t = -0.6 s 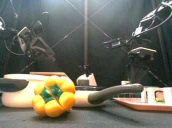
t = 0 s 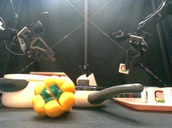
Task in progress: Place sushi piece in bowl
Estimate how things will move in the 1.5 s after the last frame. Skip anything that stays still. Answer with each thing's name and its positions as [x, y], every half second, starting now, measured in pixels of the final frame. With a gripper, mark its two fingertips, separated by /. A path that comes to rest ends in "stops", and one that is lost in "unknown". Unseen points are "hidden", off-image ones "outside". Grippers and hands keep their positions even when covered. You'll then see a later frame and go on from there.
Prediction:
white sushi roll piece: [124, 69] [136, 77] [141, 86] hidden
robot's right gripper: [126, 67]/[128, 69] [135, 75]/[138, 76] [141, 84]/[144, 84] [140, 88]/[145, 88]

